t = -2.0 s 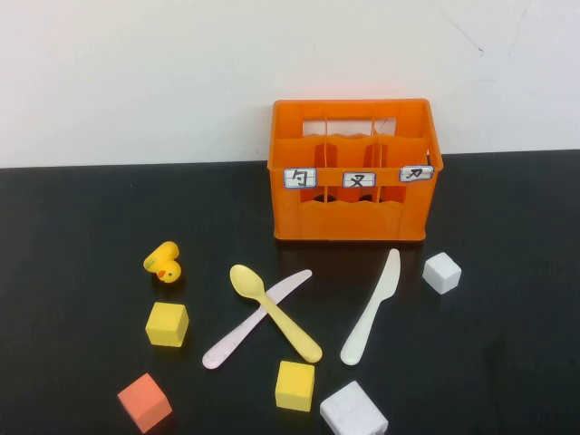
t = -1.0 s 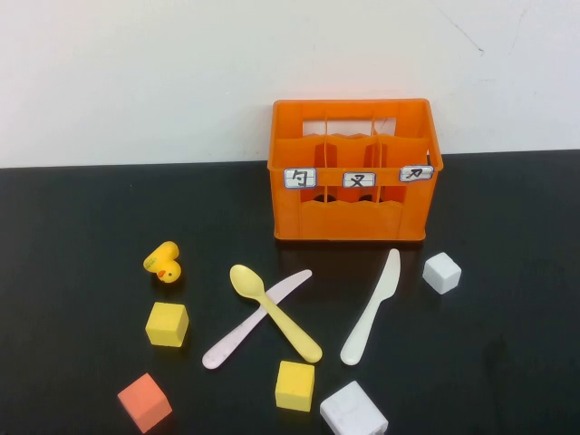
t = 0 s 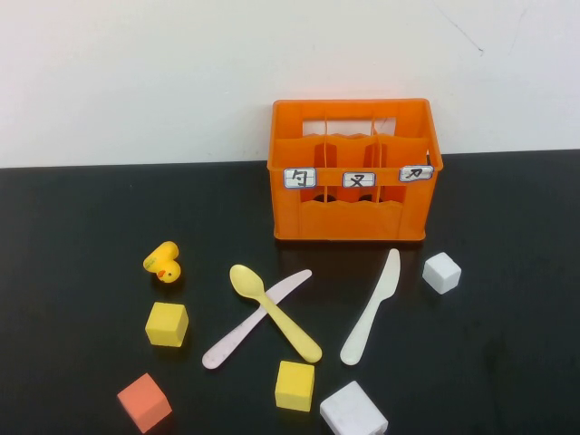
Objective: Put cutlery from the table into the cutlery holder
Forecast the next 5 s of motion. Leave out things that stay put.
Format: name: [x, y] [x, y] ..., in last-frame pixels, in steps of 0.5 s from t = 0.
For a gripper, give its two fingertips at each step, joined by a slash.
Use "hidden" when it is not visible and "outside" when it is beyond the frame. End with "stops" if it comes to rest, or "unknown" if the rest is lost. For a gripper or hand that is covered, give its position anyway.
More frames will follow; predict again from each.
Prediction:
robot's left gripper: outside outside [16, 271]/[16, 271] [112, 329]/[112, 329] [134, 336]/[134, 336] [276, 323]/[276, 323] [290, 315]/[315, 301] [275, 320]/[307, 305] [269, 320]/[300, 315] [280, 316]/[301, 312] [264, 326]/[287, 316]
robot's right gripper: outside outside outside [432, 326]/[432, 326] [346, 301]/[346, 301] [394, 248]/[394, 248] outside outside outside outside outside

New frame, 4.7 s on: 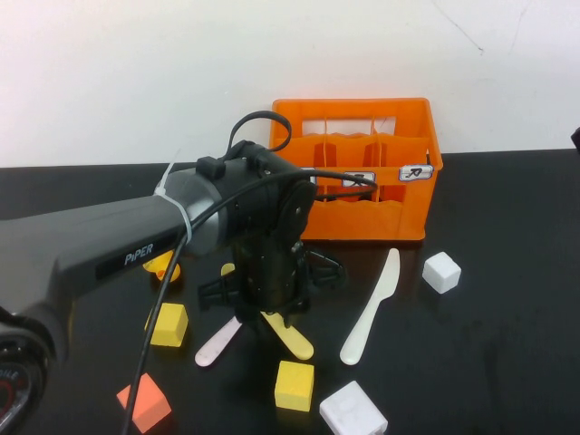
yellow plastic spoon: [266, 310] [265, 311] [264, 311] [260, 318] [240, 282] [220, 202] [264, 70] [317, 67] [311, 101] [303, 107] [309, 134]
pink plastic knife: [247, 314] [247, 314] [247, 314] [247, 314] [240, 312] [233, 310] stops
robot's left gripper: [271, 328]/[294, 324] [268, 320]/[290, 308] [271, 331]/[291, 317] [270, 340]/[282, 334] [235, 310]/[249, 307] [223, 228]/[237, 226] [262, 32]/[278, 28] [324, 89]/[337, 93] [306, 118]/[318, 120] [305, 129]/[317, 130] [302, 128]/[320, 131]
robot's right gripper: outside outside [578, 138]/[578, 138] [565, 129]/[565, 129] [561, 127]/[561, 127] [561, 126]/[561, 126] [553, 120]/[553, 120] stops

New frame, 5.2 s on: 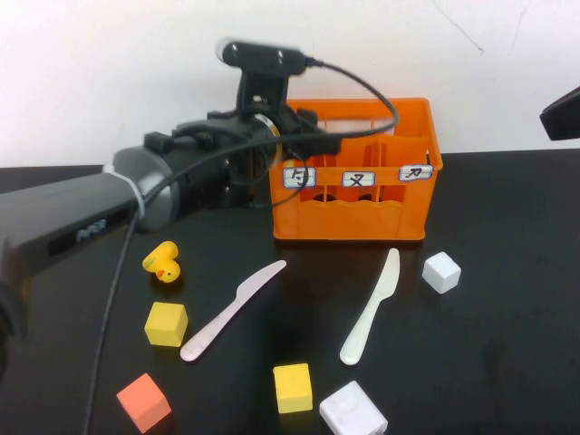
pink plastic knife: [233, 310] [233, 310] [233, 310] [233, 310] [233, 310] [242, 317] [240, 320] [257, 242] [280, 144] [301, 64] [362, 53]
robot's left gripper: [290, 113]/[316, 116] [198, 53]/[200, 53] [230, 268]/[230, 268] [227, 311]/[256, 319] [224, 301]/[255, 311] [251, 325]/[268, 330] [253, 326]/[260, 328] [249, 289]/[258, 290] [282, 118]/[291, 116] [318, 62]/[326, 58] [375, 37]/[383, 35]
robot's right gripper: [551, 119]/[551, 119] [546, 139]/[546, 139] [481, 339]/[481, 339] [499, 402]/[499, 402] [500, 405]/[500, 405] [502, 422]/[502, 422] [503, 424]/[503, 424] [502, 423]/[502, 423] [502, 421]/[502, 421] [500, 413]/[500, 413] [495, 393]/[495, 393]

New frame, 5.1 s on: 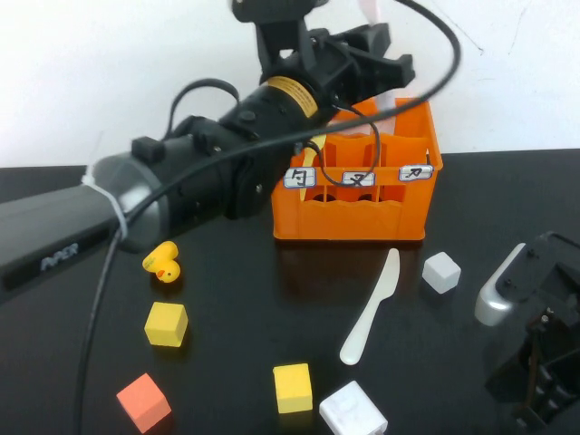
pink plastic knife: [377, 50] [398, 62] [406, 90] [415, 147] [391, 172] stops
robot's left gripper: [390, 32]/[399, 30] [413, 63]/[421, 63] [424, 116]/[432, 116] [410, 107]/[441, 110] outside [106, 162]/[107, 162] [61, 306]/[61, 306] [59, 304]/[59, 304] [27, 368]/[27, 368] [28, 361]/[28, 361] [27, 359]/[27, 359]
robot's right gripper: [495, 393]/[495, 393] [495, 392]/[495, 392] [496, 395]/[496, 395] [492, 394]/[492, 394] [476, 338]/[476, 338] [347, 328]/[347, 328] [335, 359]/[335, 359] [405, 307]/[405, 307] [376, 334]/[394, 309] [373, 341]/[389, 318] [376, 333]/[381, 325]

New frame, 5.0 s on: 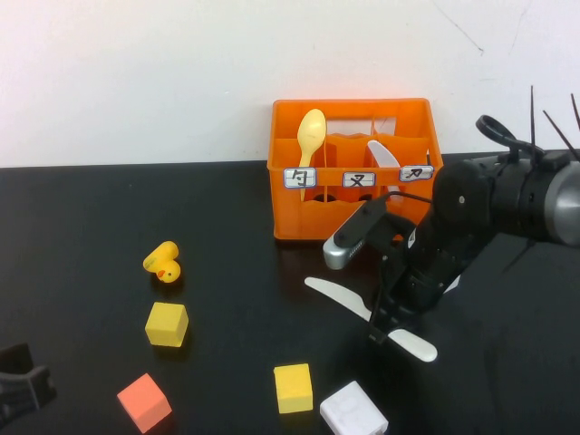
white plastic knife: [372, 318] [345, 339] [315, 368] [316, 366] [317, 363] [321, 358] [338, 343] [352, 330] [352, 330] [347, 329] [325, 326]
yellow cube: [293, 388] [293, 388] [293, 388] [289, 389] [284, 390] stops
robot's left gripper: [27, 359]/[27, 359] [24, 356]/[24, 356] [26, 357]/[26, 357] [41, 375]/[41, 375] stops
robot's right gripper: [376, 333]/[381, 325] [366, 197]/[366, 196] [361, 325]/[365, 316] [325, 372]/[333, 341] [312, 381]/[315, 347] [317, 351]/[325, 318] [350, 330]/[371, 310] [335, 349]/[356, 325] [333, 359]/[355, 332] [339, 353]/[353, 334] [336, 335]/[341, 328]

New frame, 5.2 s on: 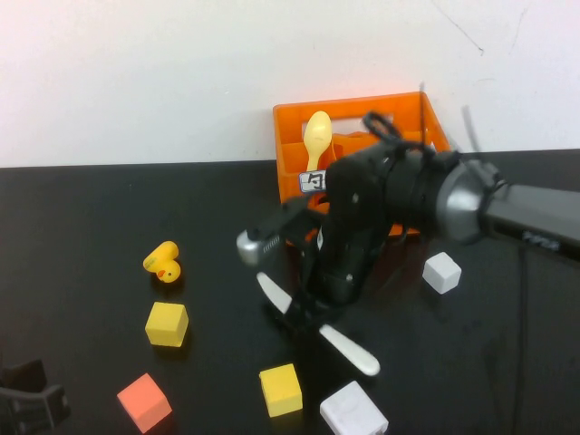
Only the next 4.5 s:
white plastic knife: [316, 324] [292, 181] [373, 76] [397, 53] [399, 77] [400, 108] [423, 141] [429, 148] stops
robot's left gripper: [41, 375]/[41, 375] [41, 375]/[41, 375] [41, 375]/[41, 375] [41, 375]/[41, 375] [41, 374]/[41, 374] [39, 373]/[39, 373] [32, 363]/[32, 363] outside outside outside
robot's right gripper: [307, 322]/[313, 316] [285, 171]/[292, 163] [366, 59]/[375, 53] [399, 33]/[409, 28] [396, 89]/[405, 86] [391, 120]/[408, 114] [397, 62]/[426, 51] [519, 123]/[519, 122] outside outside

